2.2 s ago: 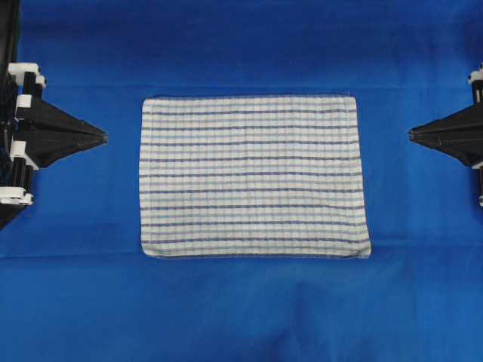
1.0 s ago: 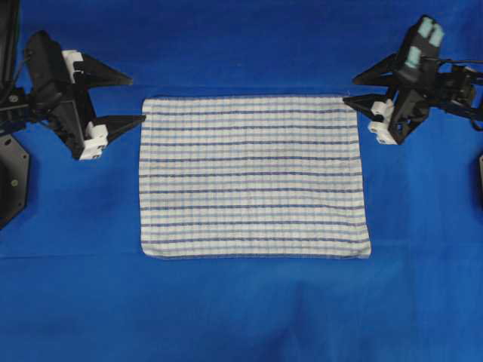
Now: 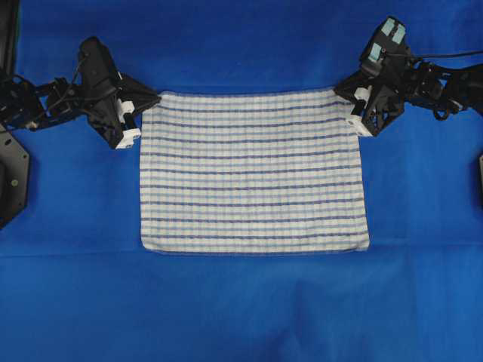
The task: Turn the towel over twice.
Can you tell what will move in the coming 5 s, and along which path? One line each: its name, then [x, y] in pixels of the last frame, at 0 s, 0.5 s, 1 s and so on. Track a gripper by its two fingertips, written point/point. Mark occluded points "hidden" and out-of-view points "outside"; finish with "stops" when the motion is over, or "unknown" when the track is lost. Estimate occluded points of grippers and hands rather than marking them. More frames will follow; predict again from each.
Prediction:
blue-striped white towel: [252, 172] [251, 144] [247, 71] [245, 23] [246, 71] [246, 119] [247, 151] [247, 157] [248, 163] [249, 170] [249, 170]
robot's left gripper: [149, 96]/[151, 100] [154, 55]/[156, 59] outside outside [126, 14]/[128, 19] [135, 126]/[136, 131] [136, 199]/[135, 204] [144, 207]/[144, 212] [149, 189]/[142, 234] [138, 166]/[130, 216] [103, 114]/[99, 168]
robot's right gripper: [339, 99]/[345, 88] [345, 72]/[353, 61] outside outside [378, 63]/[384, 46] [366, 178]/[369, 162] [360, 235]/[363, 221] [358, 236]/[361, 221] [352, 249]/[359, 204] [340, 217]/[341, 169] [367, 148]/[373, 95]

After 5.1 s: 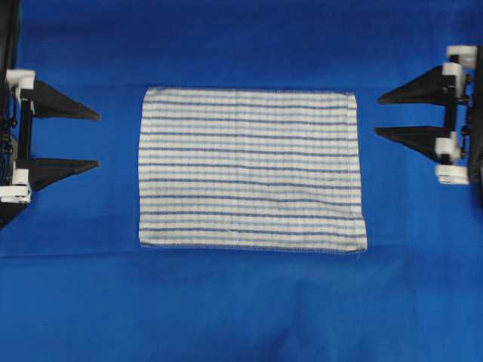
blue-striped white towel: [249, 170] [249, 170] [249, 170] [249, 168] [250, 167] [250, 155] [251, 94] [253, 32] [250, 56] [247, 105] [248, 140]
robot's left gripper: [99, 111]/[96, 165] [96, 111]/[94, 164] [109, 74]/[120, 119] [140, 71]/[156, 108] [151, 78]/[159, 92] [159, 74]/[161, 78] [153, 13]/[155, 18] outside outside [134, 102]/[135, 108] [137, 207]/[136, 213]
robot's right gripper: [379, 142]/[385, 90] [389, 141]/[395, 90] [363, 107]/[378, 67] [341, 108]/[358, 76] [342, 108]/[352, 90] [342, 95]/[349, 82] [347, 29]/[357, 16] outside outside [365, 128]/[373, 110] [362, 212]/[368, 196]

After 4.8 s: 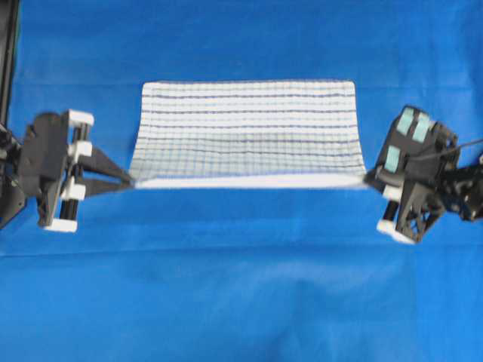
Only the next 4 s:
blue-striped white towel: [248, 136] [249, 148] [249, 160] [250, 169] stops
robot's left gripper: [137, 180]/[136, 186] [144, 230]/[143, 235] [149, 232]/[147, 237] [154, 212]/[142, 253] [144, 159]/[137, 202] [99, 105]/[97, 151] [77, 108]/[76, 154] [72, 103]/[72, 148] [59, 111]/[59, 154]
robot's right gripper: [366, 185]/[373, 168] [359, 230]/[366, 214] [360, 230]/[366, 213] [345, 235]/[358, 194] [335, 175]/[347, 126] [377, 115]/[392, 62] [418, 117]/[431, 70] [420, 114]/[434, 68] [444, 119]/[455, 81]

